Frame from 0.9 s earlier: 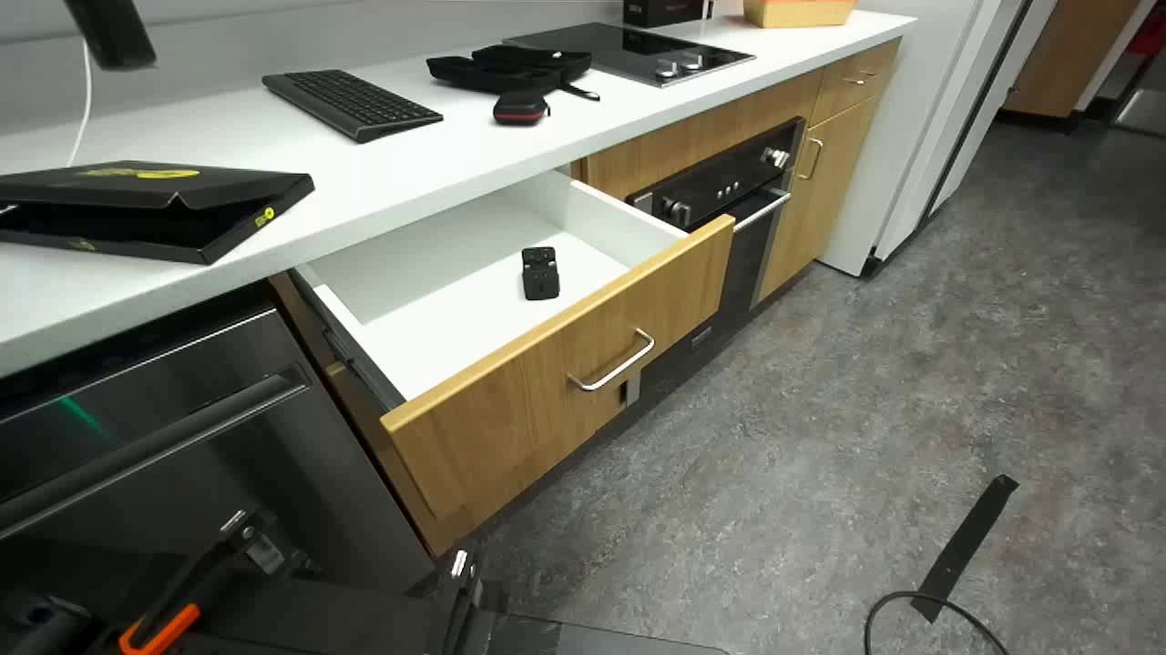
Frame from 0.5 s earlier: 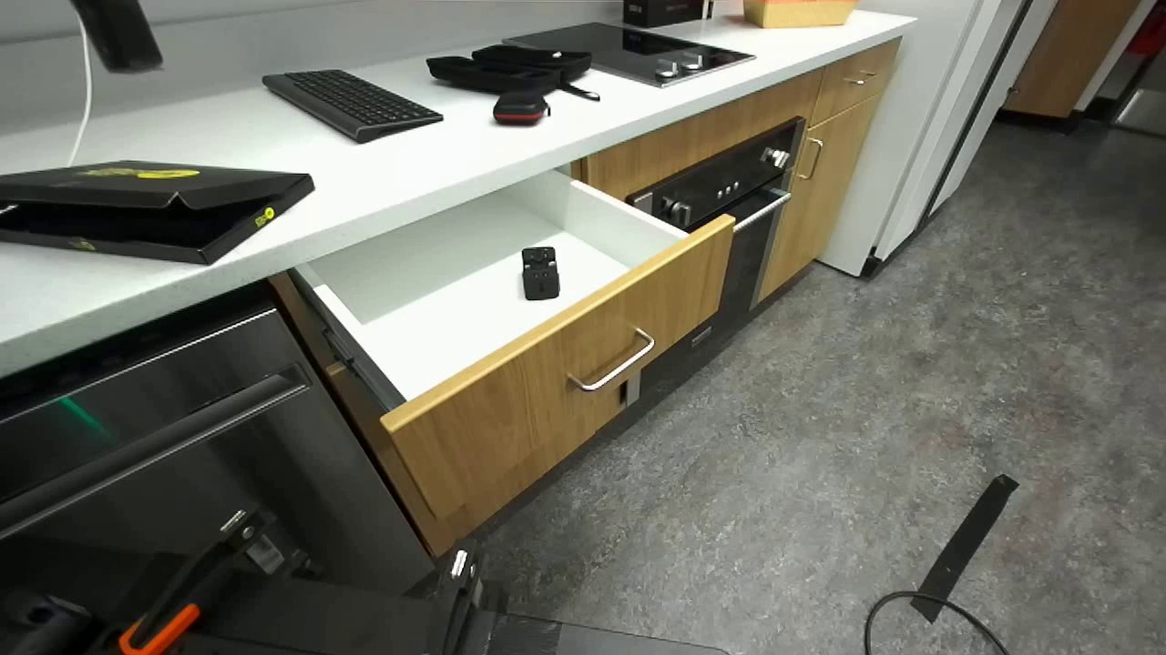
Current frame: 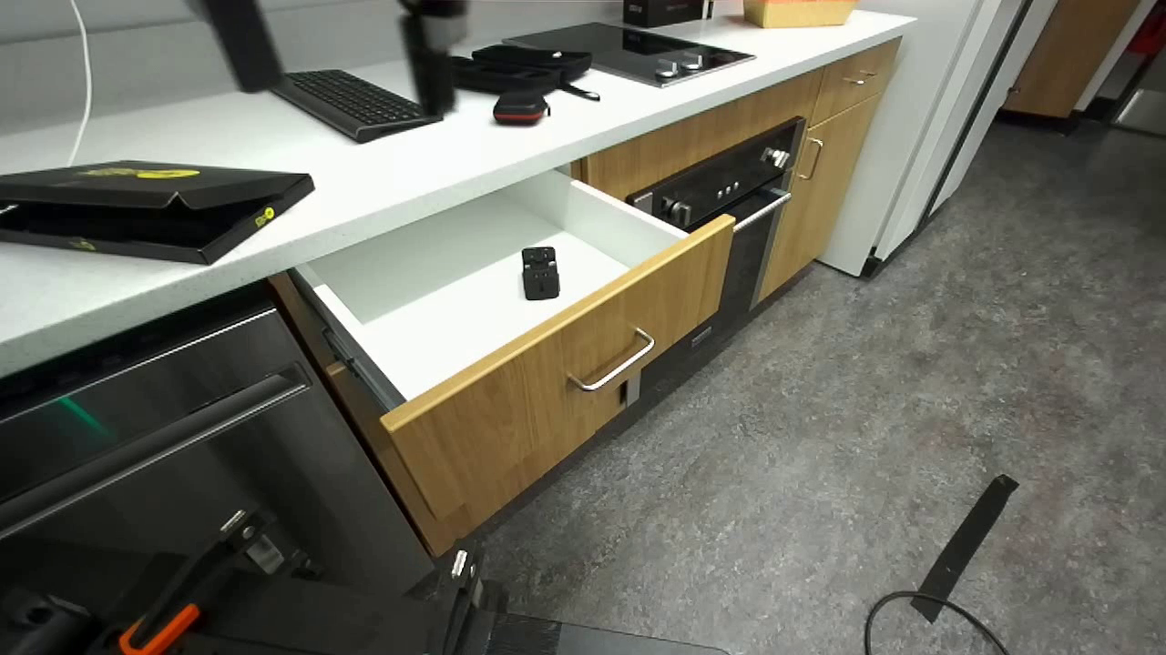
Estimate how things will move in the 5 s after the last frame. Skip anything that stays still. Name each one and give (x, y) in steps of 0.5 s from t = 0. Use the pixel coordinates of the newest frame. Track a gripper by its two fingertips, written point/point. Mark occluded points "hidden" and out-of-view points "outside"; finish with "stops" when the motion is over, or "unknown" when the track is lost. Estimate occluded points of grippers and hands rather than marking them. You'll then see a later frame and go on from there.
wooden drawer with metal handle: (517, 313) (517, 313) (517, 313) (517, 313) (517, 313) (513, 309) (489, 288) (454, 257) (426, 234) (412, 222) (412, 222)
small black device: (539, 273) (539, 273) (539, 273) (539, 273) (539, 273) (536, 271) (514, 256) (486, 238) hidden hidden hidden
black robot gripper: (260, 87)/(437, 113) (535, 198)/(673, 242) (619, 249)/(735, 294) (689, 295)/(784, 340) (706, 330)/(780, 375) (675, 345)/(732, 390) (632, 320)/(691, 358) (580, 285)/(638, 314) (536, 270)/(593, 294) (512, 263)/(568, 285) (512, 264)/(568, 286)

